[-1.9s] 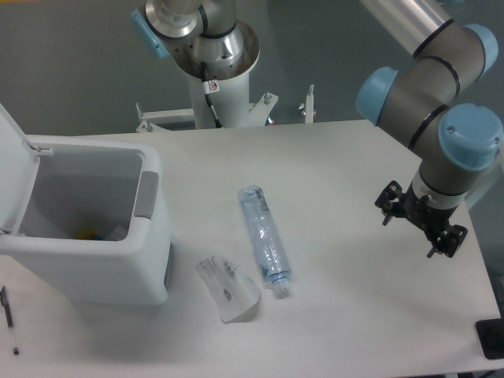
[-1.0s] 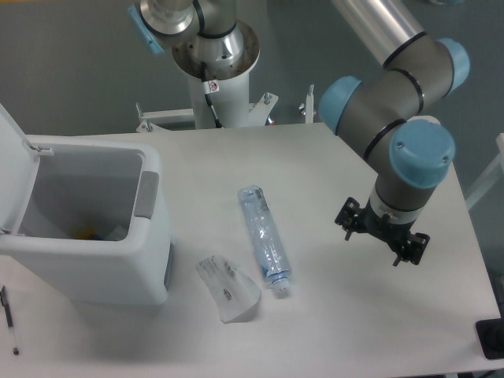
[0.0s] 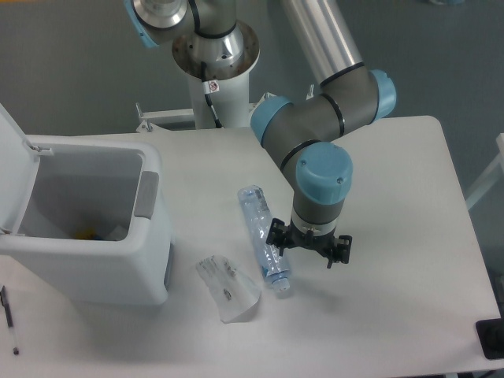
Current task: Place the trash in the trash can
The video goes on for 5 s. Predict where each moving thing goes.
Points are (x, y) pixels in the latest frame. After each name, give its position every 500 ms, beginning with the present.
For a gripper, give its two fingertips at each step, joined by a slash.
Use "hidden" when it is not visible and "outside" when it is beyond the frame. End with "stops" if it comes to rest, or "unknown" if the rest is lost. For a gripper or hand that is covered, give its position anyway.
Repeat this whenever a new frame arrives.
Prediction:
clear plastic bottle: (265, 239) (265, 239) (265, 239) (265, 239) (265, 239) (266, 236) (274, 236) (281, 235) (287, 235) (282, 237) (269, 239)
gripper: (326, 263)/(282, 252) (319, 263)/(275, 253) (310, 261)/(267, 253) (300, 263)/(257, 258) (298, 271)/(256, 270) (295, 270)/(264, 269) (292, 270)/(269, 269) (305, 268)/(285, 268) (310, 270)/(290, 270) (313, 267)/(290, 265) (304, 273)/(279, 270)

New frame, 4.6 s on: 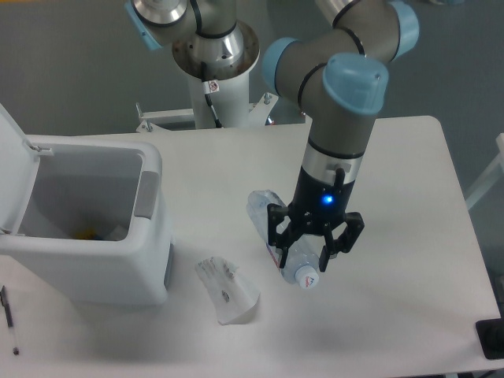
clear plastic bottle: (281, 237) (265, 239) (243, 232) (212, 211) (151, 182) (96, 180) (71, 196) (94, 211) (116, 219) stops
gripper: (312, 268)/(289, 266) (300, 270)/(274, 265) (280, 256)/(251, 246) (244, 231)/(214, 215) (174, 191)/(142, 171) (90, 194)/(61, 171) (73, 220)/(44, 195) (98, 243)/(44, 198) (161, 263)/(100, 221) (296, 288)/(236, 268) (314, 289)/(261, 282)

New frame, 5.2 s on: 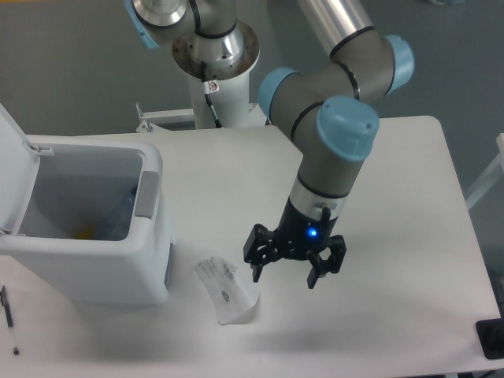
white plastic wrapper: (228, 291) (228, 291) (228, 291) (228, 290) (230, 287) (233, 286) (237, 297) (236, 294) (233, 285) (230, 277) (193, 250)
gripper: (309, 283)/(258, 277) (282, 278)/(235, 273) (256, 276)/(212, 272) (252, 277)/(209, 272) (246, 277)/(221, 274) (240, 276)/(230, 275) (244, 288)/(233, 287) (253, 302)/(242, 301) (257, 291)/(244, 289) (252, 271)/(238, 268) (216, 243)/(200, 238)

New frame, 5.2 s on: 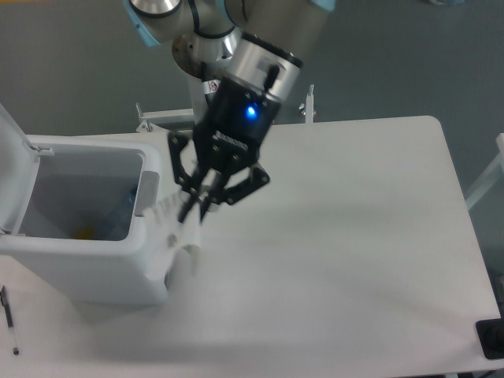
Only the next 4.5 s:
white plastic wrapper: (172, 235) (138, 211) (107, 208) (97, 222) (101, 235) stops
gripper: (196, 223)/(180, 216) (161, 200)/(141, 191) (146, 200)/(118, 187) (134, 202)/(100, 184) (150, 214)/(114, 197) (252, 216)/(198, 199) (338, 218)/(284, 206) (385, 224)/(332, 214) (425, 224)/(370, 211) (431, 216)/(383, 195)

